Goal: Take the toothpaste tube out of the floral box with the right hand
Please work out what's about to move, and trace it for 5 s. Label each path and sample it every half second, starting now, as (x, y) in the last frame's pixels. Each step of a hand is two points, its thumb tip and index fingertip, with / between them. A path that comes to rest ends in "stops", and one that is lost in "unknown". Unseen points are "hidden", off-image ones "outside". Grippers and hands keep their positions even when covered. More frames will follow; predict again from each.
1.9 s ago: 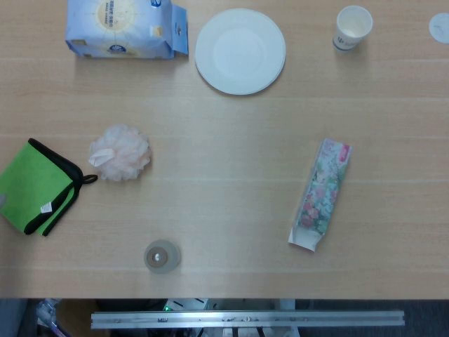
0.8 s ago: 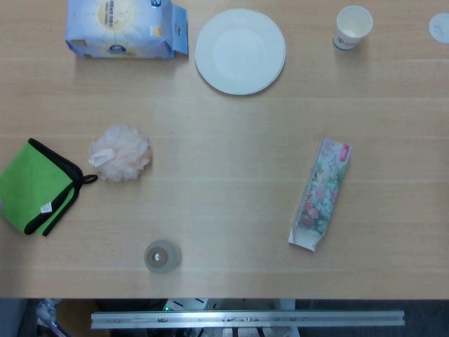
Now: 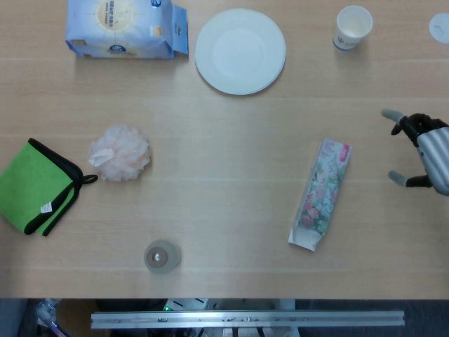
floral toothpaste box: (321, 194) (321, 194) (321, 194) (321, 194) (321, 194) (323, 194) (328, 196) (332, 197) stops
right robot hand: (390, 174)/(383, 112) (346, 176)/(330, 117) (306, 188)/(281, 136) (291, 203)/(262, 154) (283, 210)/(252, 164) (294, 213)/(264, 166) (308, 216)/(277, 169) (324, 220)/(288, 176) (315, 217)/(279, 176) (305, 218)/(266, 183) (310, 222)/(270, 189)

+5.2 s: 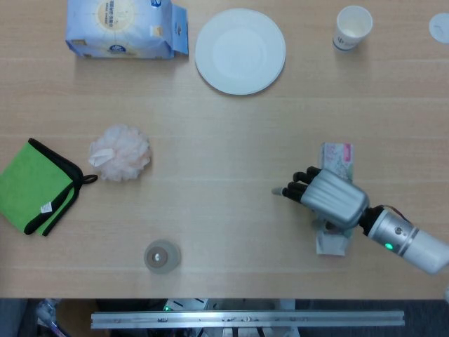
floral toothpaste box: (335, 199) (343, 200) (350, 199) (351, 199) (351, 199) (353, 198) (367, 189) (375, 182) stops
right robot hand: (314, 223)/(274, 191) (338, 226)/(296, 195) (357, 223)/(316, 191) (343, 253)/(302, 211) (347, 268)/(306, 227) (358, 270)/(318, 228) (376, 258)/(338, 215) (389, 242)/(356, 195) (371, 222)/(342, 171) (373, 207)/(356, 154) (362, 198)/(355, 145)

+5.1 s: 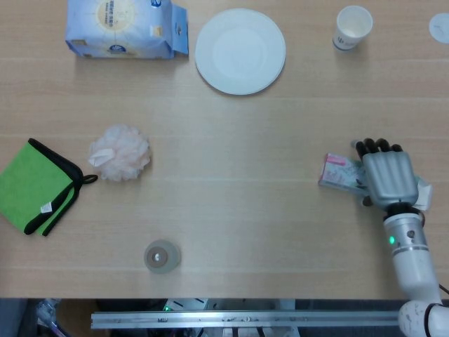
floral toothpaste box: (375, 182) (374, 182) (373, 185) (369, 187) (361, 171) (347, 151) (336, 134) (333, 121) (322, 115) (298, 104) (294, 89)
toothpaste tube: hidden hidden hidden hidden hidden hidden hidden (384, 160) (391, 167) stops
right robot hand: (358, 196)/(354, 144) (354, 197)/(350, 146) (349, 197)/(345, 147) (344, 195)/(343, 155) (338, 178)/(338, 138) (325, 160)/(326, 120) (315, 144)/(318, 103) (313, 131)/(319, 89) (315, 128)/(323, 74) (325, 133)/(335, 58) (364, 151)/(361, 78)

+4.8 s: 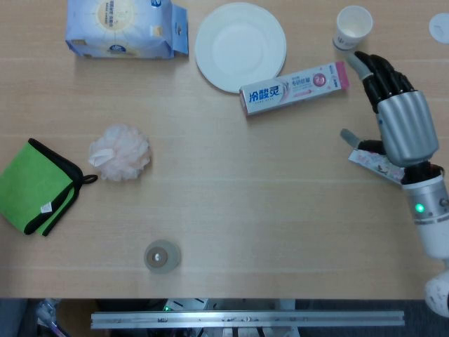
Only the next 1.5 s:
right robot hand: (342, 132)/(348, 56) (408, 188)/(387, 120) (436, 206)/(421, 144) outside

